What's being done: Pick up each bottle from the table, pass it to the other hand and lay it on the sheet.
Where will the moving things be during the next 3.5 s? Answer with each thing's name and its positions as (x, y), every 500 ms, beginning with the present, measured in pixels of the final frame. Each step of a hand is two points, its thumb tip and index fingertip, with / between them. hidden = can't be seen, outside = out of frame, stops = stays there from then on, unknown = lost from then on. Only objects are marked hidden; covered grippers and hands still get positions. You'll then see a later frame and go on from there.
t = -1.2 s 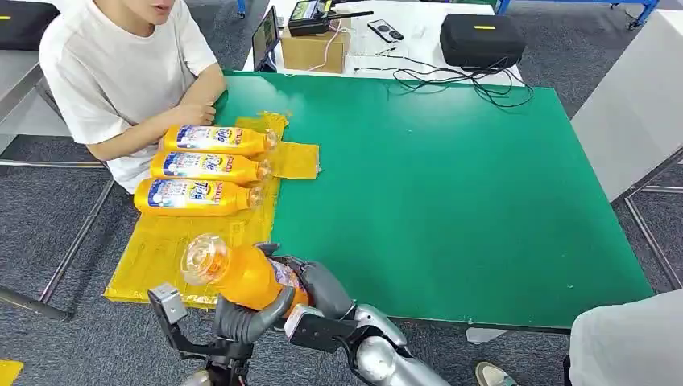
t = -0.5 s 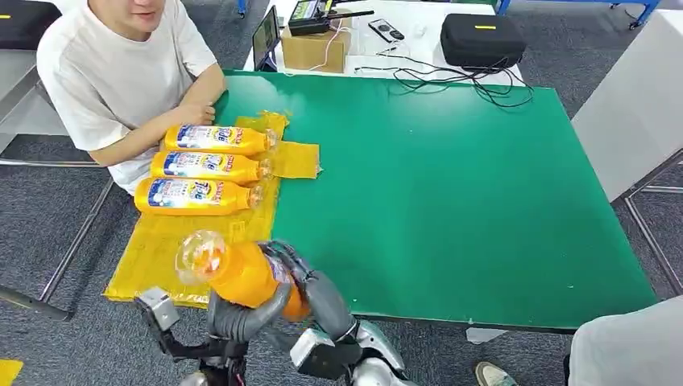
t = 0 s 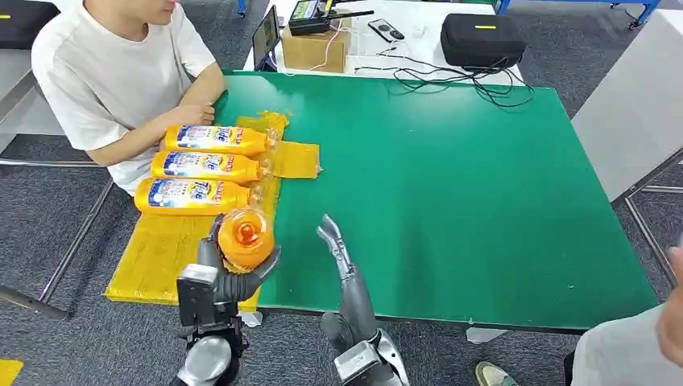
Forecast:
orange Tide bottle: (245, 242) (241, 236) (231, 243) (237, 242) (249, 241) stops
left robot hand: (279, 248)/(221, 216) (254, 250)/(252, 210) (248, 254)/(249, 215) (257, 255)/(258, 210) (276, 259)/(282, 211) (288, 261)/(272, 208) (300, 263)/(261, 204) (316, 279)/(269, 216)
right robot hand: (327, 319)/(324, 218) (349, 306)/(350, 211) (373, 301)/(381, 208) (386, 299)/(401, 210) (395, 295)/(408, 214) (393, 294)/(430, 219) (390, 293)/(453, 223) (413, 294)/(476, 225)
human hand (seated person) on the left: (210, 104)/(216, 111) (212, 104)/(217, 109) (212, 102)/(218, 108) (212, 102)/(218, 108) (212, 102)/(218, 108) (230, 85)/(234, 81) (247, 69)/(251, 55) (255, 62)/(258, 45)
human hand (person with cup) on the right: (681, 243)/(669, 251) (656, 240)/(576, 247) (652, 218)/(575, 229) (666, 196)/(591, 215) outside outside outside outside

